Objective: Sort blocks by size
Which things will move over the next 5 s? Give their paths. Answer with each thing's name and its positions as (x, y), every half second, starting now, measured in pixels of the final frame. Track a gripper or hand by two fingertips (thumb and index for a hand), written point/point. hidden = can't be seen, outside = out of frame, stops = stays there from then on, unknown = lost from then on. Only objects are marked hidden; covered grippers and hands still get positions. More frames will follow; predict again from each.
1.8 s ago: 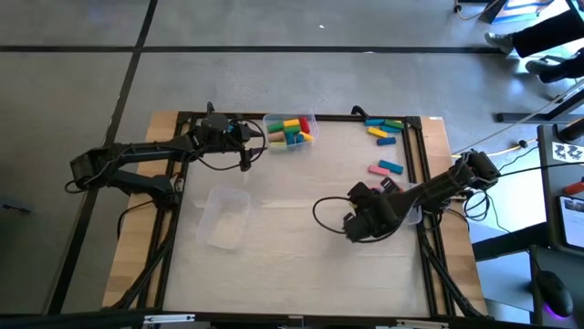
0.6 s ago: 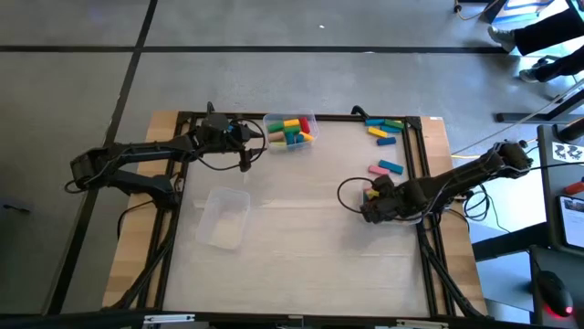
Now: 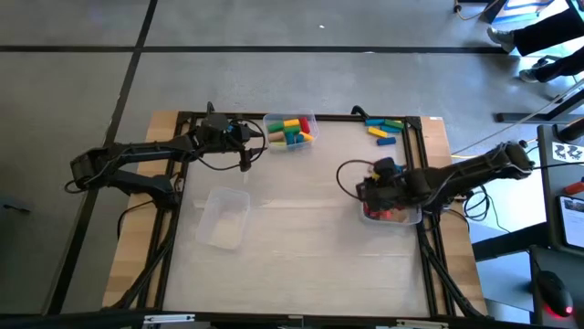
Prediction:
clear tub of small mixed blocks: (391, 204) (391, 204) (390, 217) (389, 222) stops
long pink block: hidden hidden hidden hidden (379, 170) (379, 170) (378, 172) hidden hidden (292, 151) (266, 177)
robot's right gripper: (365, 177)/(376, 173) (373, 185)/(385, 183) (370, 195)/(381, 192) (372, 170)/(382, 165) (371, 172)/(377, 163) (373, 174)/(378, 165) (373, 173)/(375, 169) (343, 146)/(346, 142) (314, 133)/(316, 129) (290, 152)/(291, 146) (262, 179)/(262, 173)

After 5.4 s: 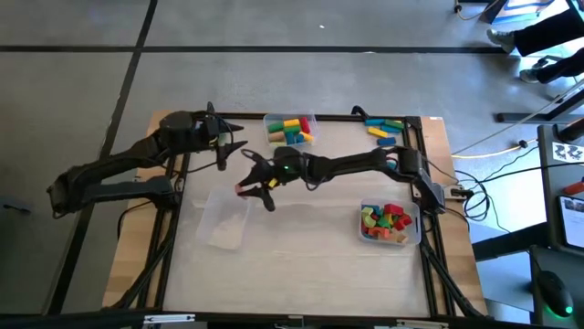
long pink block: (240, 191) (236, 192) (233, 202) stops
robot's left gripper: (243, 128)/(247, 141) (243, 128)/(247, 141) (243, 128)/(247, 141) (258, 137)/(260, 150) stops
robot's right gripper: (238, 195)/(237, 189) (234, 196)/(232, 187) (241, 193)/(239, 179) (277, 189)/(278, 175) (314, 167)/(320, 156) (361, 153)/(371, 146) (375, 143)/(387, 140) (376, 141)/(388, 139) (374, 137)/(385, 136) (373, 139)/(384, 138) (367, 143)/(378, 143)

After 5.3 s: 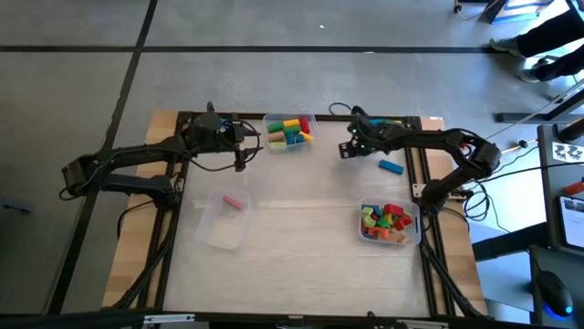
robot's right gripper: (350, 149)/(361, 147) (349, 145)/(358, 136) (359, 155)/(361, 144) (367, 155)/(367, 144) (367, 154)/(367, 148) (366, 154)/(367, 149) (366, 153)/(367, 149) (360, 152)/(361, 147) (354, 155)/(355, 150) (339, 164)/(339, 159) (314, 178)/(313, 173)

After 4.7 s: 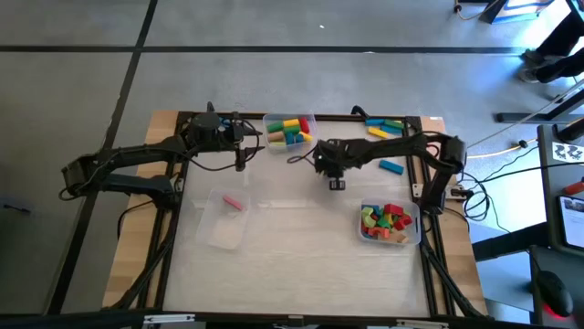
long dark blue block: hidden hidden (279, 192) (262, 195) (245, 199) (238, 205) (238, 214) (238, 222) stops
robot's left gripper: (263, 134)/(264, 147) (262, 135)/(264, 147) (260, 134)/(262, 147) (244, 131)/(247, 144) (245, 132)/(247, 146) (245, 133)/(247, 146) (245, 133)/(247, 147) (251, 135)/(253, 148) (256, 137)/(258, 149) (262, 139)/(265, 151) (262, 141)/(265, 152)
robot's right gripper: (329, 171)/(329, 166) (302, 183)/(302, 178) (279, 195)/(278, 189) (254, 195)/(254, 189) (239, 202)/(237, 196) (243, 203)/(240, 191) (281, 171)/(282, 158) (327, 131)/(332, 122) (378, 122)/(387, 114) (383, 119)/(393, 113) (385, 129)/(393, 122)

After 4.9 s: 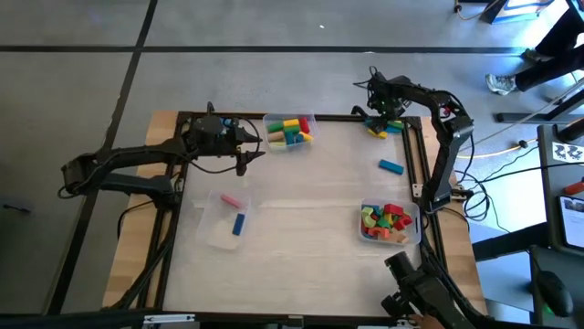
long light blue block: (390, 129) (390, 129) (391, 130) (392, 129) (387, 131) (380, 133) (376, 135) hidden hidden hidden (375, 135)
long yellow block: (377, 132) (377, 132) (377, 132) (377, 132) (374, 135) (368, 141) (363, 145) stops
long green block: (394, 124) (399, 126) (400, 129) (395, 137) stops
operator's hand: (415, 325)/(412, 315) (417, 325)/(415, 316) (421, 326)/(423, 316) (418, 326)/(419, 315) outside outside (411, 321)/(416, 305) (408, 315)/(413, 301) (406, 312)/(412, 298) (404, 312)/(409, 297) (399, 310)/(402, 296)
robot's right gripper: (385, 127)/(394, 120) (385, 132)/(392, 125) (390, 127)/(390, 127) (389, 126)/(390, 125) (384, 129)/(385, 129) (368, 137)/(369, 135) (377, 142)/(380, 133) (380, 143)/(380, 135) (382, 139)/(382, 132) (382, 141)/(381, 129) (373, 142)/(372, 130)

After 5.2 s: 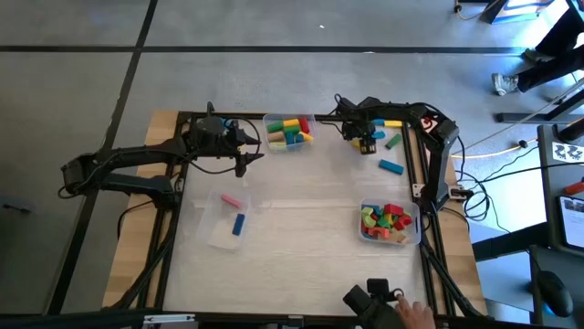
long light blue block: (375, 135) (373, 134) (370, 132) (283, 168) (264, 183) (243, 196) (239, 201) stops
robot's left gripper: (261, 143)/(264, 155) (260, 146)/(262, 157) (257, 149)/(259, 160) (249, 149)/(252, 161) (248, 155)/(250, 166) (248, 156)/(250, 167) (247, 156)/(250, 168) (247, 160)/(249, 172) stops
robot's right gripper: (369, 141)/(368, 131) (372, 141)/(372, 135) (349, 133)/(350, 128) (292, 158)/(293, 152) (259, 187)/(258, 180) (238, 201)/(237, 194) (237, 204)/(236, 191) (250, 188)/(251, 175) (298, 161)/(302, 149) (343, 145)/(348, 136) (360, 149)/(366, 141)

